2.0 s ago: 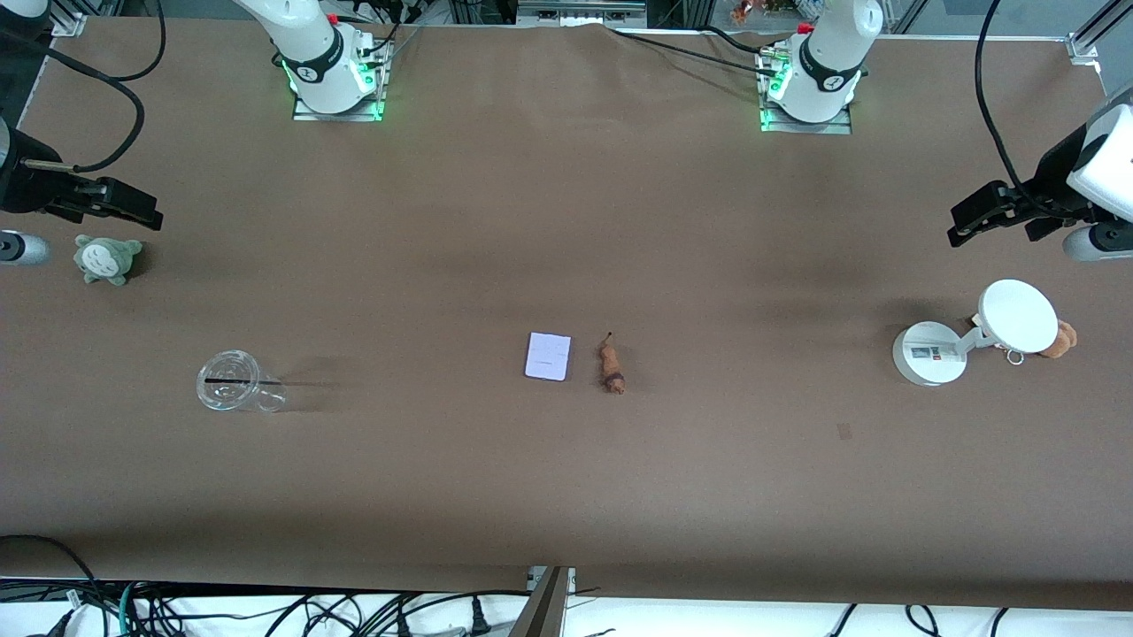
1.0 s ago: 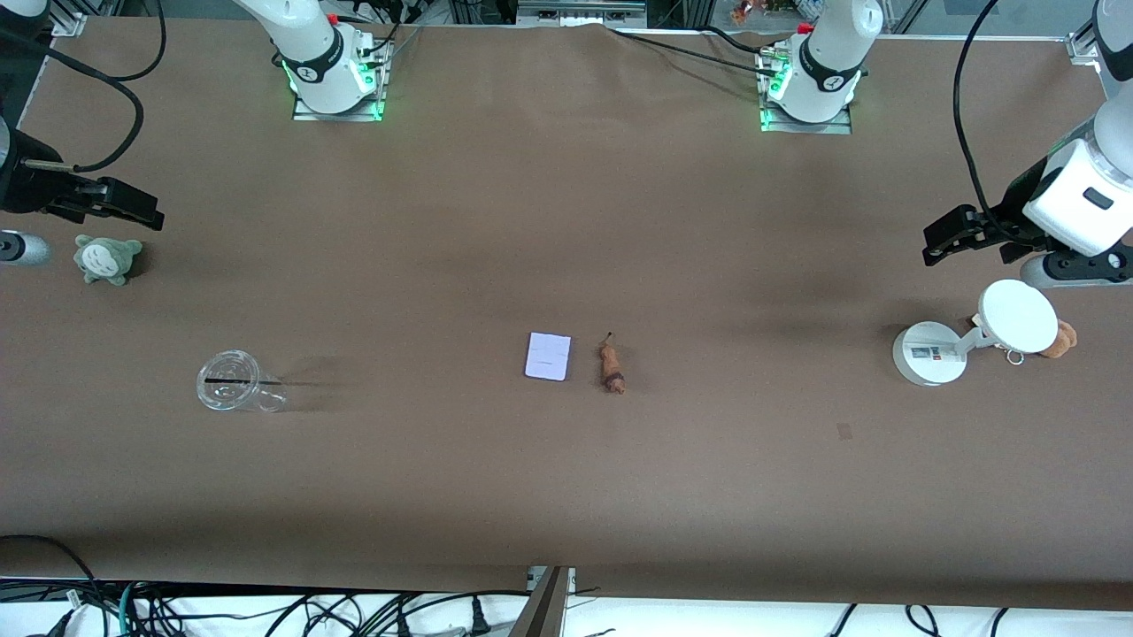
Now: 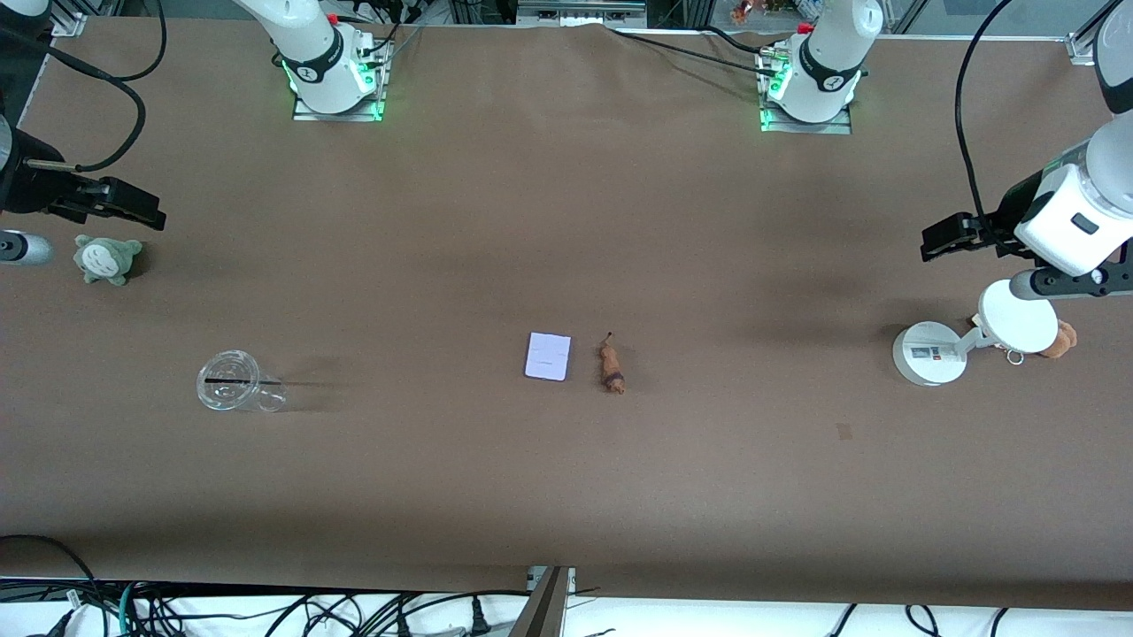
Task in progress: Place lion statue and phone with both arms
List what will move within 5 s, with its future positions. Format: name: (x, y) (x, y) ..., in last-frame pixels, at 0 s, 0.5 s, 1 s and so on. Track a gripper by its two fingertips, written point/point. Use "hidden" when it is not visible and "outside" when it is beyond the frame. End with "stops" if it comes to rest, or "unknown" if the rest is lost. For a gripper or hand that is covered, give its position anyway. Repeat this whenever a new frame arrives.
robot's left gripper: (926, 253)/(994, 249) (921, 261)/(988, 256) (925, 263)/(991, 257) (914, 271)/(976, 265) (891, 273)/(952, 266) (809, 294)/(866, 285) (727, 311)/(781, 299) (657, 318)/(707, 303) (591, 324)/(637, 307) (575, 332)/(618, 317) (568, 337)/(614, 326)

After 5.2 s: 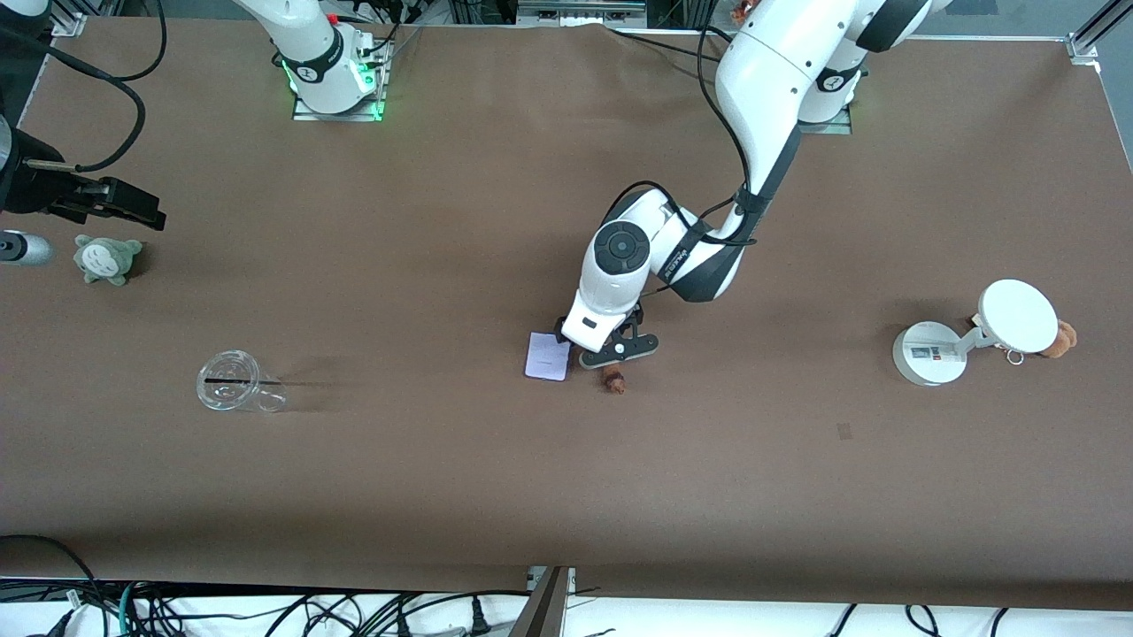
brown lion statue: (611, 364) (611, 364) (611, 364) (612, 364) (612, 364) (613, 366) (614, 367) (631, 377) (660, 394) (715, 387) (779, 373)
robot's left gripper: (571, 340)/(616, 329) (585, 351)/(629, 338) (589, 349)/(622, 339) (592, 350)/(620, 341) (597, 350)/(613, 344) (602, 353)/(617, 347) (604, 353)/(616, 348) (620, 366)/(633, 361) (647, 384)/(660, 379) (719, 392)/(733, 389) (787, 369)/(800, 367)
robot's right gripper: (88, 217)/(160, 223) (88, 217)/(160, 223) (88, 217)/(160, 223) (88, 217)/(160, 223) (87, 218)/(159, 224) (99, 245)/(168, 251) (202, 308)/(265, 309) (322, 355)/(376, 365) (409, 363)/(458, 375) (478, 354)/(524, 367) (511, 349)/(556, 357)

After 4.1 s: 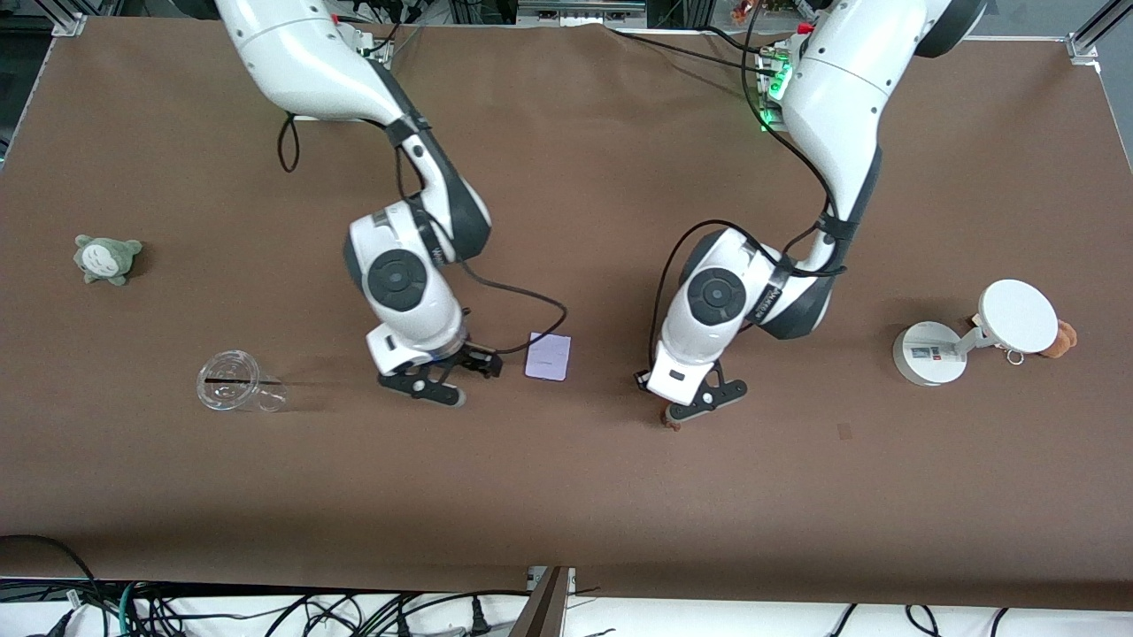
brown lion statue: (667, 398) (731, 383) (795, 369) (838, 357) stops
lavender folded phone: (549, 356) (549, 356) (549, 356) (549, 356) (535, 362) (497, 380) (459, 398) (381, 403) (343, 399) (330, 397) (326, 395)
robot's left gripper: (657, 387)/(670, 382) (738, 390)/(752, 387) (803, 359)/(816, 357) (837, 340)/(849, 337) (832, 336)/(843, 333) (833, 337)/(845, 335) (830, 341)/(842, 339) (832, 344)/(850, 341) (826, 349)/(869, 342) (852, 343)/(903, 335) (904, 316)/(964, 312)
robot's right gripper: (436, 360)/(484, 374) (486, 356)/(531, 369) (516, 349)/(561, 356) (525, 348)/(571, 353) (526, 350)/(571, 355) (528, 356)/(567, 359) (431, 398)/(472, 399) (355, 393)/(398, 391) (313, 391)/(356, 388) (306, 388)/(348, 387) (299, 388)/(342, 387)

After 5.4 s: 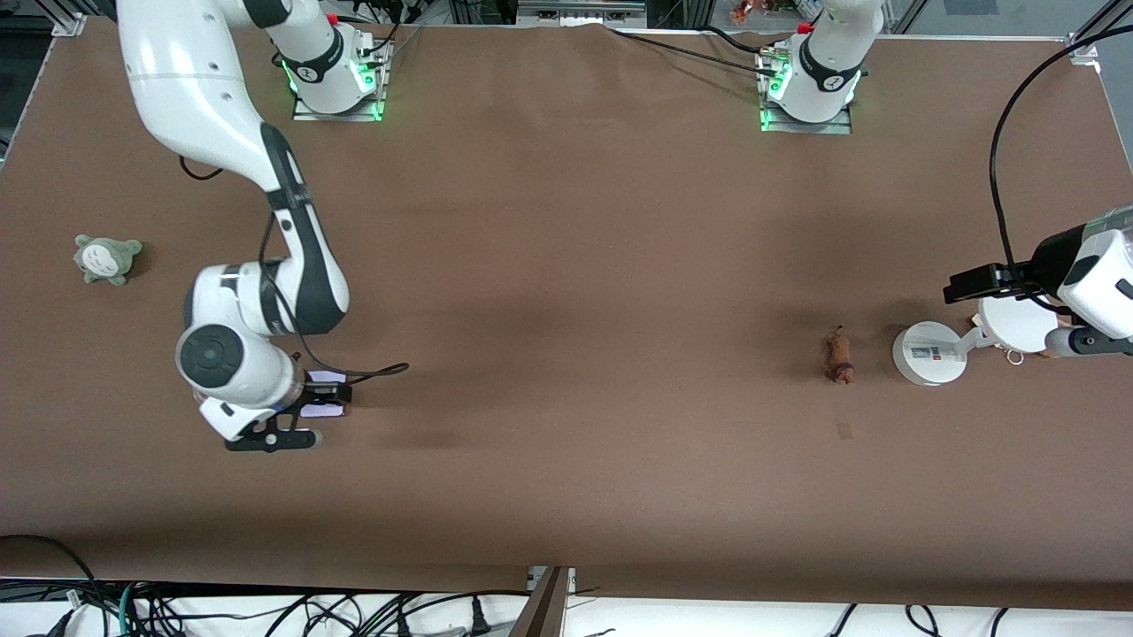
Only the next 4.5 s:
robot's left gripper: (948, 295)/(1012, 291) (933, 290)/(999, 289) (903, 265)/(975, 266) (944, 247)/(1014, 241) (946, 232)/(1016, 230) (967, 234)/(1040, 239) (996, 243)/(1073, 247) (983, 244)/(1059, 250) stops
robot's right gripper: (283, 402)/(335, 401) (205, 340)/(267, 343) (147, 271)/(215, 275) (102, 229)/(173, 234) (100, 208)/(172, 212) (102, 212)/(172, 217) stops

